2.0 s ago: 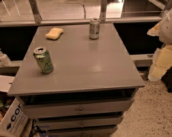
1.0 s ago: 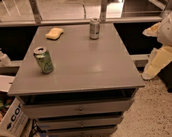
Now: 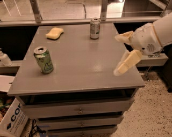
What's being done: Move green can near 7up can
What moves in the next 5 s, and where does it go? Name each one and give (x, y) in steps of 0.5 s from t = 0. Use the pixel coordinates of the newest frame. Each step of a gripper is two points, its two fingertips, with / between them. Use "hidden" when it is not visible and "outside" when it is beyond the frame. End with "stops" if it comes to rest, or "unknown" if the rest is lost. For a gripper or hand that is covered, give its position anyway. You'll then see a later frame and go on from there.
white robot gripper with yellow fingers: (116, 74)/(116, 38) (107, 72)/(107, 37) (105, 72)/(106, 37) (93, 72)/(95, 39) (80, 73)/(84, 41) (68, 74)/(74, 44) (57, 75)/(64, 45) (57, 76)/(65, 46) (54, 78)/(64, 47) (47, 77)/(59, 47) (42, 75)/(56, 46)

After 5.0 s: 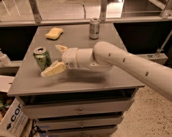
green soda can: (44, 60) (43, 60) (41, 59) (45, 57) (58, 56) (72, 57) (85, 57) (86, 49) (92, 41) (101, 39) (102, 38)
white robot gripper with yellow fingers: (42, 75)/(56, 46) (39, 70)/(50, 49) (35, 63)/(43, 53) (39, 62)/(47, 52) (52, 60)/(60, 51) (66, 60)/(75, 51) (80, 60)/(88, 51) (81, 53)/(89, 44) (87, 45)/(95, 36) (96, 42)/(104, 35) (96, 41)/(105, 34)

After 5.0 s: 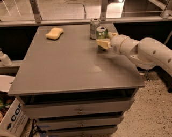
green soda can: (102, 38) (103, 34) (104, 32) (103, 31) (103, 31) (104, 31) stops
white robot gripper with yellow fingers: (96, 41)/(105, 34) (98, 36)/(107, 30) (98, 33)/(107, 28) (98, 32)/(107, 28) (98, 32)/(107, 28) (99, 32)/(108, 28) (99, 32)/(109, 28) (97, 35)/(111, 28) (95, 38)/(118, 29) (99, 39)/(122, 29) (106, 41)/(129, 29)

